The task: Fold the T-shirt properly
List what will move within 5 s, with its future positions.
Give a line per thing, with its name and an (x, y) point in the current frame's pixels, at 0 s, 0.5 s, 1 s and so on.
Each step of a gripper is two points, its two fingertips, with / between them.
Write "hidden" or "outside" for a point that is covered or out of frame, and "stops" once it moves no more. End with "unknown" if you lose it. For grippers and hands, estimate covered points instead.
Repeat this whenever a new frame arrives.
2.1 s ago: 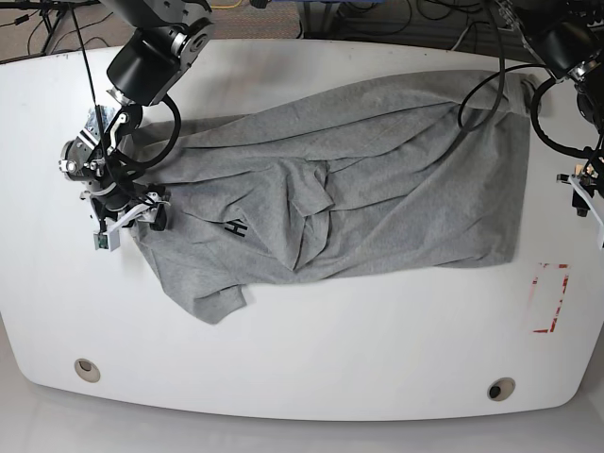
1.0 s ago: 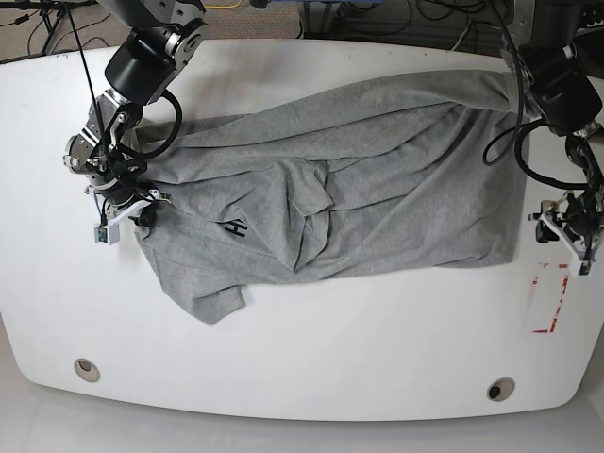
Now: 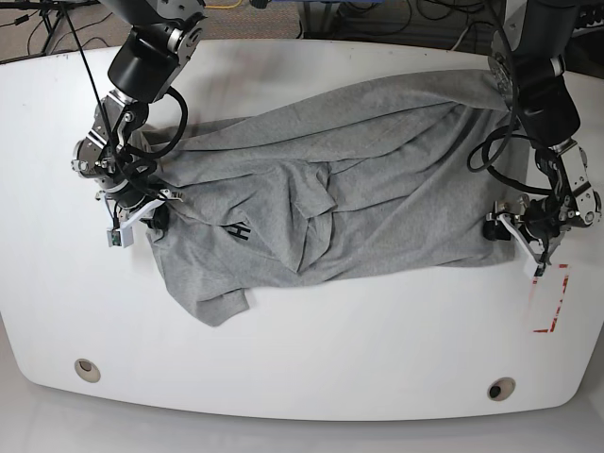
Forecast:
grey T-shirt: (343, 189) (343, 189) (349, 188) (359, 186) (382, 196) (363, 330) (302, 392) (151, 377) (151, 366) (170, 363) (226, 336)
robot's left gripper: (515, 240)/(488, 237) (501, 238)/(496, 238) (510, 243)/(509, 243) (548, 269)/(547, 269) (581, 309)/(580, 309) outside outside outside outside outside outside
robot's right gripper: (161, 226)/(160, 226) (162, 226)/(161, 226) (155, 226)/(154, 226) (147, 232)/(146, 232) (134, 283)/(133, 284) (66, 379)/(64, 379) outside outside outside outside outside

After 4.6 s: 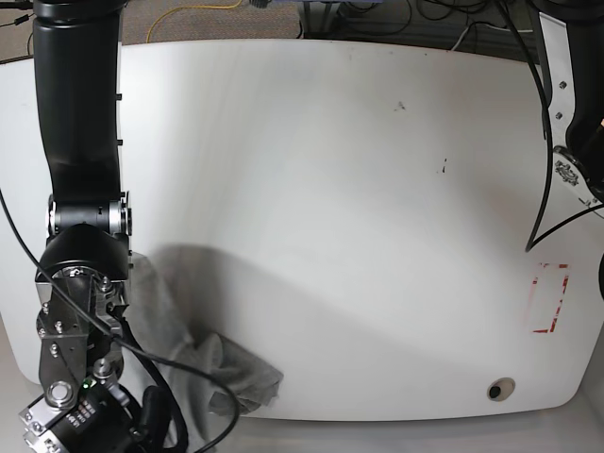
grey T-shirt: (175, 363) (239, 330) (303, 296) (333, 263) (322, 249) (321, 247) (319, 247) (317, 247) (320, 249) (355, 275) (390, 301)
robot's left gripper: outside outside outside outside (560, 321)/(532, 320) (491, 288)/(467, 286) (469, 272)/(445, 270) (459, 270)/(445, 269) (470, 261)/(469, 261) (558, 292)/(557, 292) outside
robot's right gripper: outside outside outside (149, 373)/(147, 374) (170, 313)/(168, 314) (174, 306)/(172, 306) (171, 301)/(170, 301) (155, 297)/(153, 298) (155, 297)/(153, 298) (152, 301)/(151, 302) (149, 366)/(147, 366)

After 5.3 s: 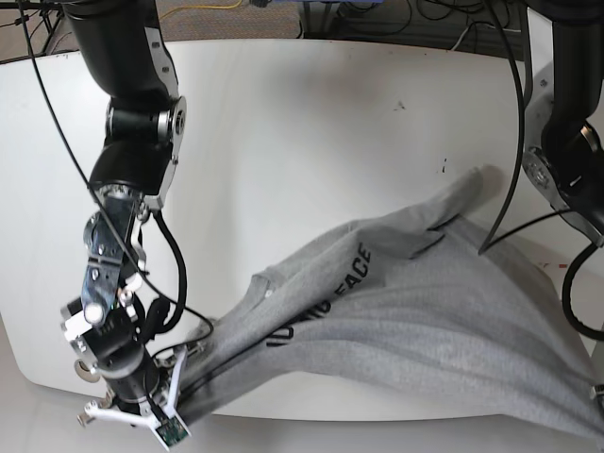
grey T-shirt: (411, 316) (385, 405) (377, 435) (374, 392) (354, 297) (363, 257) (368, 236) (366, 214) (347, 194) stops
robot's left gripper: outside outside outside outside outside outside outside outside (592, 123)/(592, 123) (596, 115)/(596, 115) (592, 108)/(587, 107)
robot's right gripper: (161, 427)/(159, 428) outside outside (102, 451)/(101, 451) (115, 296)/(113, 296) (129, 221)/(128, 221) (139, 169)/(138, 169) (139, 142)/(138, 142) (108, 144)/(106, 144) (114, 140)/(112, 140) (115, 143)/(113, 144)

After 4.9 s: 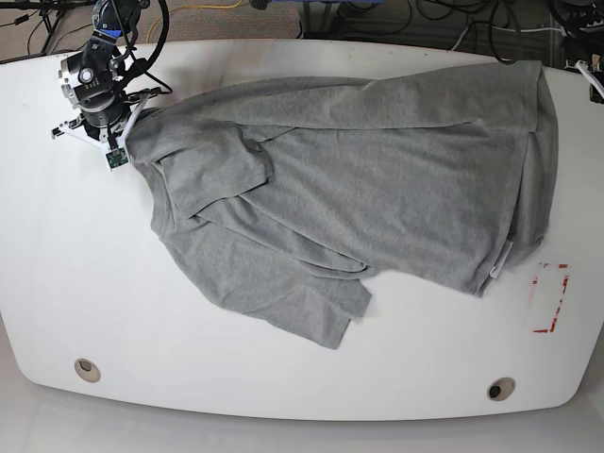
grey T-shirt: (345, 191) (345, 191) (345, 191) (345, 191) (345, 191) (346, 191) (346, 191) (346, 192) (361, 190) (377, 190) (377, 203)
robot's left gripper: (595, 105)/(595, 105) (578, 137)/(556, 130) (549, 164)/(528, 155) (532, 155)/(512, 146) (530, 133)/(510, 123) (521, 126)/(518, 124) (522, 139)/(521, 138) (537, 139)/(536, 138) (562, 132)/(560, 131) outside/(602, 131) outside
robot's right gripper: (115, 141)/(113, 142) (117, 147)/(116, 147) (128, 146)/(126, 147) (129, 150)/(127, 151) (129, 151)/(127, 152) (129, 151)/(127, 152) (129, 151)/(127, 152) (129, 152)/(127, 152) (129, 157)/(127, 157) (132, 158)/(130, 158) (125, 211)/(124, 212)

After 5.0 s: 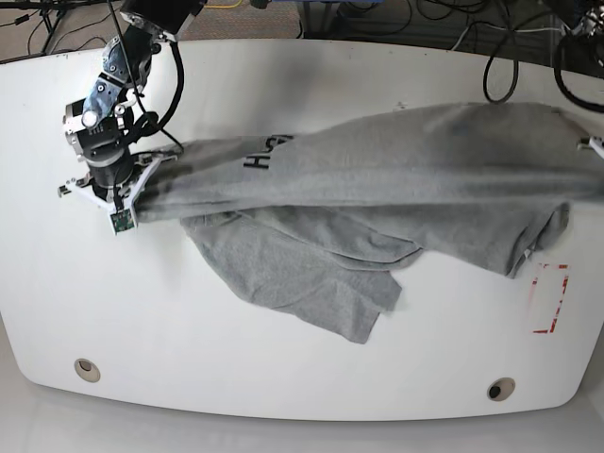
grey T-shirt: (377, 203) (363, 274) (349, 344) (335, 415) (332, 395) (333, 342) (342, 269) (351, 228) (354, 208) (353, 213) (352, 217)
robot's left gripper: outside (598, 333)/(596, 333) outside outside outside (599, 362)/(597, 361) (581, 236)/(580, 235) (586, 154)/(585, 153) (588, 136)/(587, 135) (573, 179)/(572, 179) (555, 199)/(554, 198)
robot's right gripper: (125, 211)/(124, 212) (113, 299)/(112, 300) (77, 434)/(75, 434) outside outside (62, 328)/(60, 328) (109, 208)/(108, 208) (125, 147)/(123, 147) (127, 132)/(126, 133) (127, 154)/(125, 154) (131, 177)/(130, 177)

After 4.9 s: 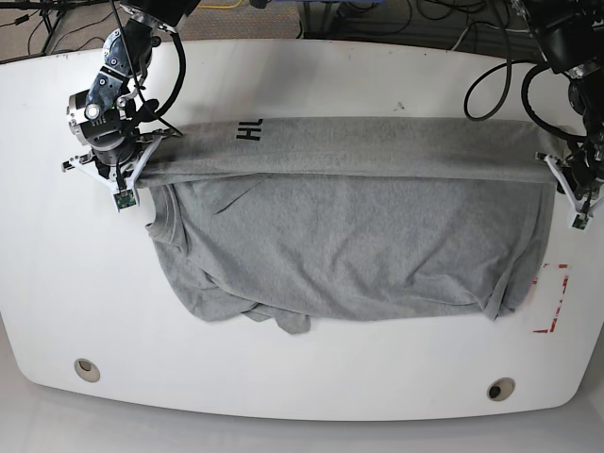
robot's left gripper: (563, 194)/(562, 193) (551, 202)/(550, 202) (564, 204)/(563, 204) (578, 209)/(552, 199) (595, 230)/(569, 222) outside/(591, 190) outside/(593, 191) (600, 175)/(575, 173) (573, 164)/(548, 161) (562, 167)/(538, 165) (545, 166)/(542, 165)
robot's right gripper: (127, 176)/(126, 177) (138, 174)/(137, 174) (142, 171)/(137, 172) (157, 166)/(118, 174) (172, 170)/(131, 177) (165, 148)/(125, 148) (173, 144)/(135, 143) (186, 148)/(151, 146) (187, 150)/(152, 147) (187, 150)/(152, 147) (171, 144)/(167, 144)

